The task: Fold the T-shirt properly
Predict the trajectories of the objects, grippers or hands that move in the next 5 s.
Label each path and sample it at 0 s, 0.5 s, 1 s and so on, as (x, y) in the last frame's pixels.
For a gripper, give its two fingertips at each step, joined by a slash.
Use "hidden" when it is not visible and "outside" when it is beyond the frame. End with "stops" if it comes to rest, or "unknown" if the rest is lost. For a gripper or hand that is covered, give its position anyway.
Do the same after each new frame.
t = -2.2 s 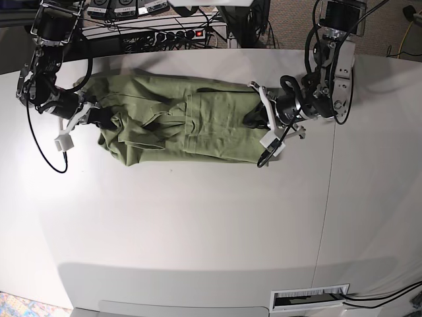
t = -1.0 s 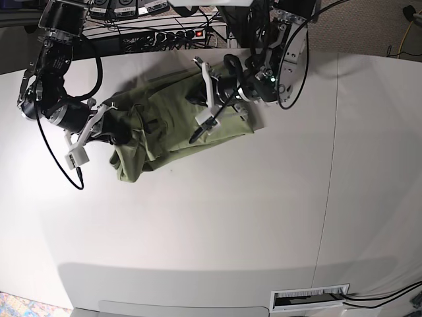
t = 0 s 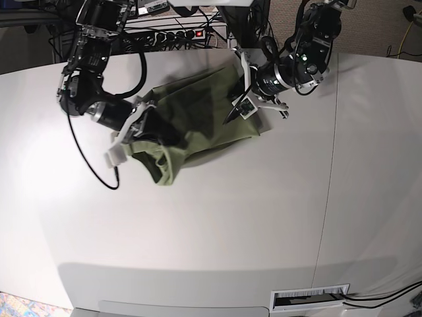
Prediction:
olive green T-shirt: (190, 123) (216, 120) (224, 119) (231, 119) (237, 119) stops
robot's left gripper: (231, 100)/(230, 99) (230, 101)/(230, 101) (235, 106)/(235, 105) (267, 123)/(267, 123) (301, 121)/(301, 120) (261, 89)/(248, 77) (245, 89)/(234, 74) (231, 91)/(224, 78) (232, 91)/(224, 78) (236, 96)/(235, 95) (289, 113)/(288, 112)
robot's right gripper: (179, 131)/(178, 132) (243, 105)/(242, 106) (225, 125)/(221, 129) (189, 151)/(184, 155) (176, 149)/(170, 153) (183, 151)/(177, 156) stops

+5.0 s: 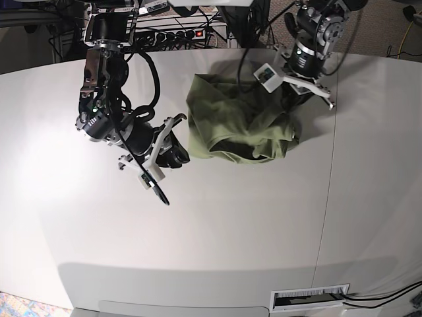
olive green T-shirt: (241, 119) (245, 119) (246, 118) (246, 117) (246, 117) (252, 118) (267, 122) (302, 128) (308, 130) stops
robot's left gripper: (289, 113)/(288, 112) (302, 94)/(301, 93) (308, 85)/(307, 84) (307, 109)/(296, 101) (233, 93)/(232, 92) (238, 90)/(237, 89) (279, 96)/(278, 95) (331, 118)/(331, 118) (325, 148)/(324, 148) (293, 126)/(293, 126) (289, 120)/(289, 120)
robot's right gripper: (184, 152)/(178, 156) (183, 152)/(177, 156) (184, 154)/(178, 159) (179, 166)/(172, 170) (201, 192)/(201, 193) (205, 162)/(205, 163) (197, 144)/(197, 144) (211, 141)/(211, 141) (236, 175)/(236, 175) (277, 170)/(271, 177) (267, 156)/(263, 162)

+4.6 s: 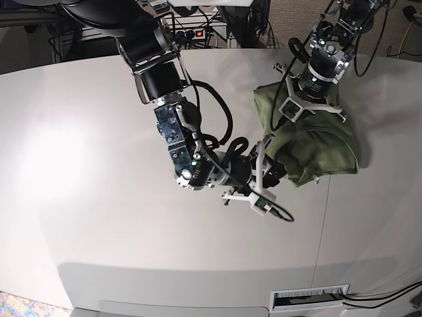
olive green T-shirt: (308, 131) (307, 129) (307, 129) (305, 123) (304, 116) (304, 116) (306, 120) (308, 128) (319, 156) (330, 174) (330, 174)
robot's left gripper: (291, 123)/(290, 123) (288, 117)/(288, 117) (293, 118)/(292, 118) (292, 115)/(291, 115) (287, 99)/(287, 98) (288, 100)/(287, 99) (291, 105)/(291, 104) (297, 119)/(296, 119) (309, 149)/(309, 149) (321, 173)/(321, 173) (302, 168)/(302, 168)
robot's right gripper: (278, 167)/(272, 175) (267, 154)/(265, 157) (255, 161)/(255, 161) (267, 166)/(263, 171) (270, 150)/(265, 157) (255, 162)/(255, 163) (225, 172)/(225, 172) (241, 172)/(241, 172) (206, 175)/(206, 176) (192, 170)/(192, 171) (169, 158)/(169, 158)

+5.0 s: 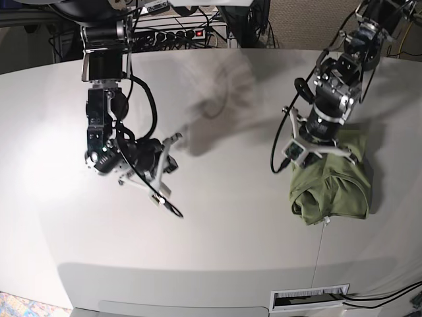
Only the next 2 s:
robot's left gripper: (302, 168)/(302, 168) (336, 118)/(336, 118) (336, 66)/(336, 66) (330, 18)/(329, 18) outside
robot's right gripper: (169, 158)/(169, 158) (143, 122)/(143, 123) (118, 75)/(117, 75) (106, 21)/(105, 21) outside

